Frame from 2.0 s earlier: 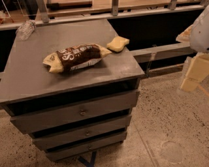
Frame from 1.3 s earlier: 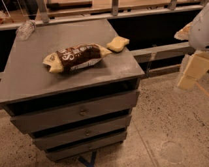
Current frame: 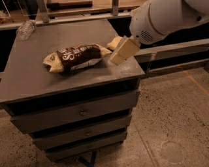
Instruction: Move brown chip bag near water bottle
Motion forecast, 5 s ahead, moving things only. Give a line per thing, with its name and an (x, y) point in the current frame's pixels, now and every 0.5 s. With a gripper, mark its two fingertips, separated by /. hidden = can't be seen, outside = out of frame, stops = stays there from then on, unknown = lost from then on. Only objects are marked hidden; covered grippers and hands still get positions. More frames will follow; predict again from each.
brown chip bag: (76, 58) (76, 58) (76, 58) (76, 58) (76, 58) (76, 58) (76, 58) (76, 58) (76, 57) (74, 53) (73, 45)
robot gripper: (112, 63)/(131, 14) (102, 63)/(120, 16) (100, 65)/(116, 17) (97, 66)/(110, 20) (95, 66)/(102, 21) (93, 66)/(97, 24) (92, 67)/(94, 26) (91, 66)/(92, 31) (89, 60)/(89, 39) (86, 52)/(87, 38) (84, 42)/(85, 31)

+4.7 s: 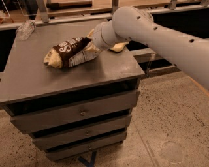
brown chip bag: (74, 52) (73, 42) (73, 32) (74, 24) (74, 23) (72, 16) (68, 15) (63, 16) (60, 15) (57, 16) (54, 17)
robot gripper: (85, 49)/(87, 38) (83, 39)/(84, 28) (81, 28)/(81, 19) (81, 20)/(81, 12) (81, 19)/(81, 11) (80, 12)/(80, 4) (76, 11)/(76, 3) (71, 12)/(71, 5) (67, 12)/(67, 4) (64, 13)/(64, 6) (60, 15)/(61, 7)

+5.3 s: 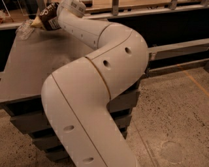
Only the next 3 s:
brown chip bag: (52, 17) (50, 19) (50, 22) (52, 23) stops
robot gripper: (58, 16)/(58, 8) (56, 18)/(57, 10) (56, 21)/(56, 13) (58, 26)/(58, 12) (66, 25)/(67, 9) (77, 22)/(80, 6) (88, 15)/(91, 1)

